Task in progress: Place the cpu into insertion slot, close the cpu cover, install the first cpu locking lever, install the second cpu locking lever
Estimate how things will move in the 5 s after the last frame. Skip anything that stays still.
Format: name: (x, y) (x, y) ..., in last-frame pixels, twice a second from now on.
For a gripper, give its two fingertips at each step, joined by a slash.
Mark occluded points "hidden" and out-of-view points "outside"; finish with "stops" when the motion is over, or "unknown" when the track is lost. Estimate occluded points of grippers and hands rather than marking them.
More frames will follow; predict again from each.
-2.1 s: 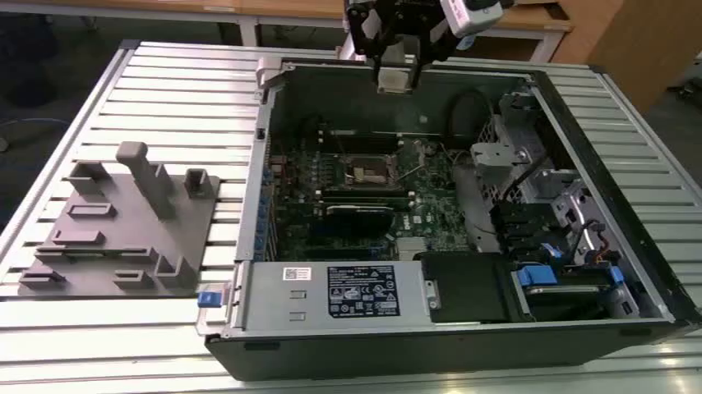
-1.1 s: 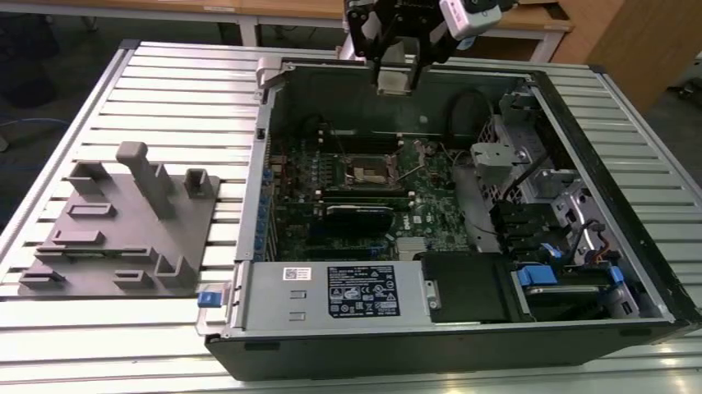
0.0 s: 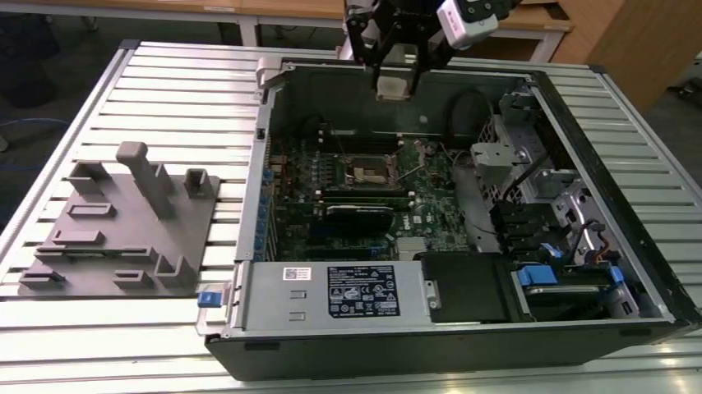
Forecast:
silver square CPU chip: (393, 89) (392, 90) (392, 92) (392, 93) (392, 94) (391, 95) (391, 97) (391, 98) (390, 100) stops
gripper: (408, 94)/(375, 92) (407, 96)/(375, 94) (407, 97)/(375, 95) (407, 98)/(374, 96) (407, 99)/(374, 97) (406, 101)/(374, 99) (406, 102)/(374, 101) (406, 104)/(374, 102) stops

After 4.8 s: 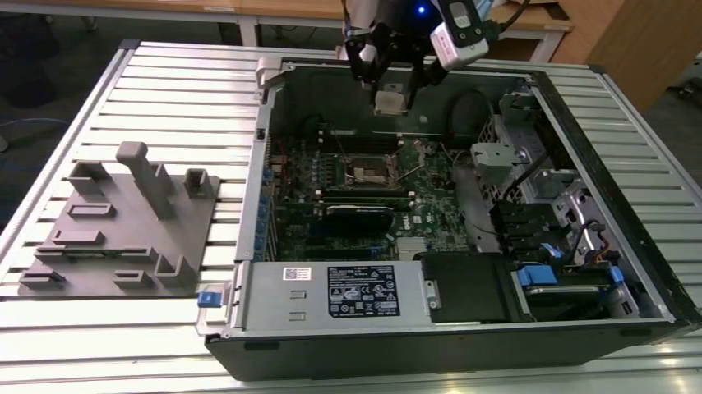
silver square CPU chip: (389, 103) (389, 106) (388, 109) (387, 113) (387, 114) (386, 115) stops
gripper: (405, 108)/(373, 106) (404, 111)/(373, 110) (404, 114)/(373, 113) (403, 118)/(372, 117) (402, 120)/(371, 119) stops

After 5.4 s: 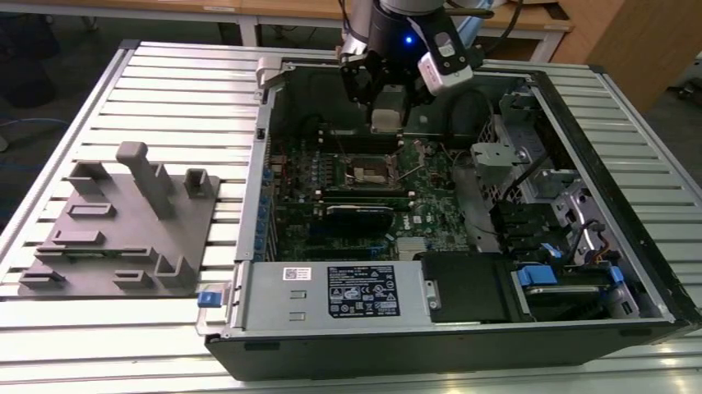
silver square CPU chip: (385, 121) (384, 124) (382, 127) (382, 129) (381, 131) (380, 134) (380, 136) (379, 138) stops
gripper: (400, 126)/(370, 125) (398, 129)/(368, 128) (396, 131)/(366, 131) (396, 132)/(366, 132) (395, 134)/(366, 134) (394, 137)/(365, 137) (393, 140)/(364, 140) (393, 143)/(364, 143) stops

